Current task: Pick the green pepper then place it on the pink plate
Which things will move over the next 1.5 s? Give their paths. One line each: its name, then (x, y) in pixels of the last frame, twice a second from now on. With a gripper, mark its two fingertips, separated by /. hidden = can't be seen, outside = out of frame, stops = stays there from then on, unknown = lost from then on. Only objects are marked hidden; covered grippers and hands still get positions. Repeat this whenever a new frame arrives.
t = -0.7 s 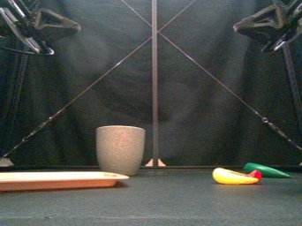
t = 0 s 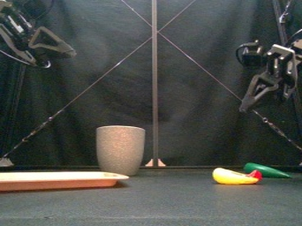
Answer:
right gripper: (244, 111)/(241, 109) (259, 147)/(251, 136) (260, 165)/(250, 157) (258, 174)/(248, 169)

